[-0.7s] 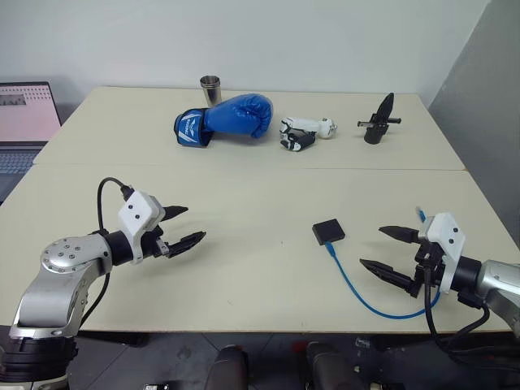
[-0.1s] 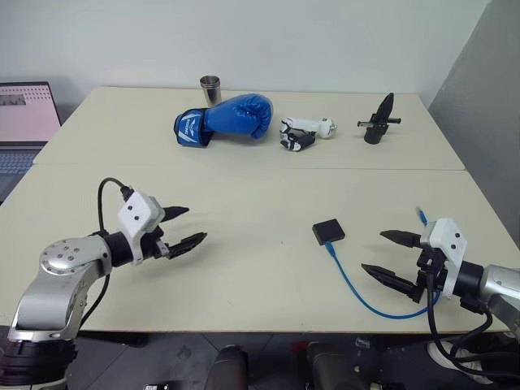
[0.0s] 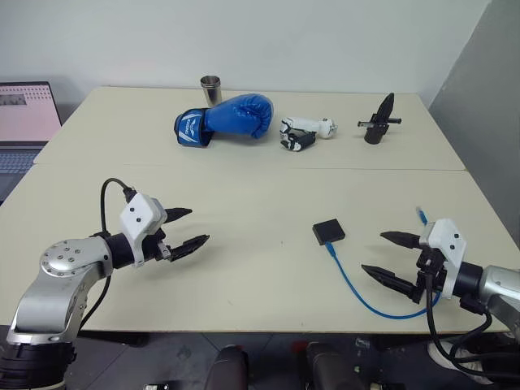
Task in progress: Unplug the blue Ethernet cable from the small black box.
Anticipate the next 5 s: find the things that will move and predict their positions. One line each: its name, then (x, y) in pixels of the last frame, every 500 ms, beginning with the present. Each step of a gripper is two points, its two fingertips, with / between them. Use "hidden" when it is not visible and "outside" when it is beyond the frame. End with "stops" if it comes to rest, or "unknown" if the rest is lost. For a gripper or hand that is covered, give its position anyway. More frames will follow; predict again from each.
small black box: (328, 232) (328, 232) (328, 232) (326, 232) (298, 214) (269, 205) (255, 208) (254, 210) (255, 214) stops
blue Ethernet cable: (392, 275) (392, 275) (392, 275) (393, 275) (383, 251) (371, 232) (365, 227) (364, 229) (364, 233) stops
left gripper: (193, 211)/(210, 236) (217, 231)/(226, 263) (232, 242)/(236, 279) (230, 238)/(235, 272) (236, 221)/(240, 243) (247, 206)/(251, 221) (254, 203)/(259, 214) (255, 208)/(259, 213) (257, 212)/(260, 217) stops
right gripper: (379, 234)/(361, 265) (355, 238)/(331, 261) (340, 241)/(313, 260) (336, 245)/(323, 254) (314, 222)/(312, 228) (289, 207)/(290, 214) (277, 207)/(278, 215) (277, 208)/(279, 223) (284, 207)/(284, 240) (281, 209)/(275, 236) (279, 211)/(268, 234)

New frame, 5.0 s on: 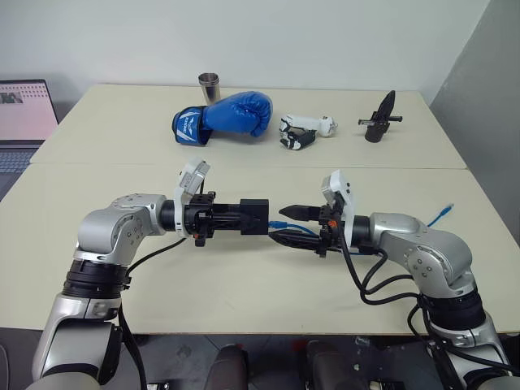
small black box: (254, 217) (254, 217) (254, 219) (256, 221) (258, 221) (259, 221) (255, 222) (246, 221) (232, 196) (202, 178) (189, 186)
blue Ethernet cable: (364, 236) (363, 237) (362, 239) (363, 240) (364, 241) (364, 241) (367, 243) (379, 241) (401, 227) stops
left gripper: (258, 214)/(260, 220) (258, 215)/(260, 221) (258, 216)/(260, 222) (260, 218)/(262, 224) (262, 219)/(264, 224) (262, 219)/(265, 224) (259, 220)/(261, 226) (250, 219)/(252, 225) (235, 193)/(239, 200) (202, 172)/(210, 180) (180, 183)/(196, 194)
right gripper: (279, 211)/(268, 234) (276, 217)/(270, 230) (274, 222)/(272, 230) (276, 224)/(273, 235) (277, 224)/(273, 236) (277, 224)/(274, 234) (285, 228)/(283, 233) (310, 219)/(308, 222) (334, 180)/(325, 193) (312, 176)/(295, 203) (301, 187)/(285, 216)

